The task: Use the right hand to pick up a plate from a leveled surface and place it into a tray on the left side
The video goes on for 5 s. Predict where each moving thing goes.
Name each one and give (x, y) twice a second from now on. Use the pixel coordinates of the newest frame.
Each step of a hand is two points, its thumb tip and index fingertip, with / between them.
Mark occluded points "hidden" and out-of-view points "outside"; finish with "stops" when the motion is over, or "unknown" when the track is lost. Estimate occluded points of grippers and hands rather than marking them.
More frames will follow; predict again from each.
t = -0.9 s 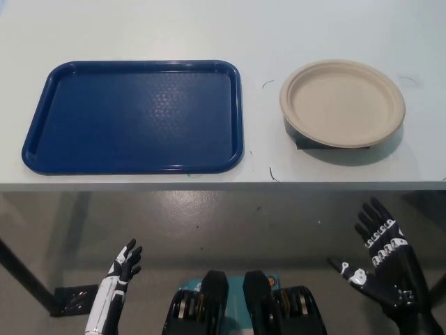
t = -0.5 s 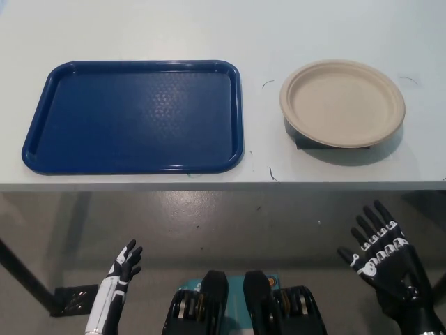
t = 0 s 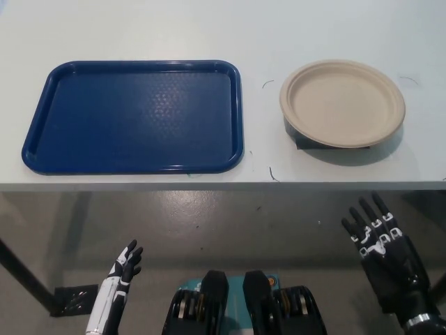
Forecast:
beige paper plate: (343, 103) (343, 103) (343, 103) (343, 103) (343, 103) (343, 102) (343, 100) (342, 97) (341, 93) (343, 78) (369, 65)
left robot hand: (139, 268)/(142, 248) (140, 269)/(143, 248) (139, 261)/(144, 242) (139, 260)/(144, 241) (139, 259)/(145, 241) (138, 258)/(144, 240) (137, 257)/(143, 239) (138, 252)/(144, 235) (139, 249)/(144, 232) stops
right robot hand: (351, 209)/(374, 193) (348, 184)/(362, 179) (361, 178)/(345, 162) (363, 178)/(346, 166) (370, 168)/(353, 158) (381, 149)/(364, 143) (379, 146)/(361, 142) (366, 142)/(350, 139) (356, 122)/(344, 128) (351, 113)/(345, 118) (353, 116)/(352, 112)

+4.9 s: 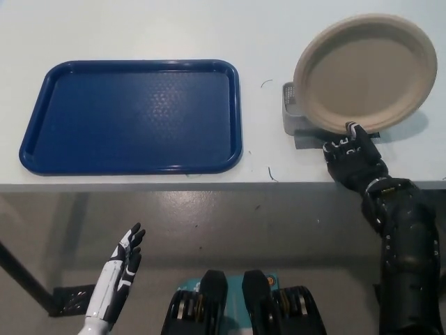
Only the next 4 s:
beige paper plate: (365, 74) (385, 30) (288, 4) (170, 52) (121, 120) (108, 121) (110, 123) (111, 124) (109, 126)
left robot hand: (139, 248)/(144, 230) (139, 247)/(144, 229) (139, 246)/(144, 229) (148, 252)/(154, 231) (162, 244)/(168, 219) (167, 244)/(174, 220) (169, 247)/(175, 224) (170, 249)/(175, 228) (168, 250)/(174, 232)
right robot hand: (349, 124)/(351, 119) (367, 85)/(360, 87) (289, 51)/(298, 47) (190, 108)/(200, 100) (162, 131)/(174, 130) (139, 103)/(169, 103) (204, 46)/(237, 36) (317, 93)/(353, 73) (352, 238)/(396, 192)

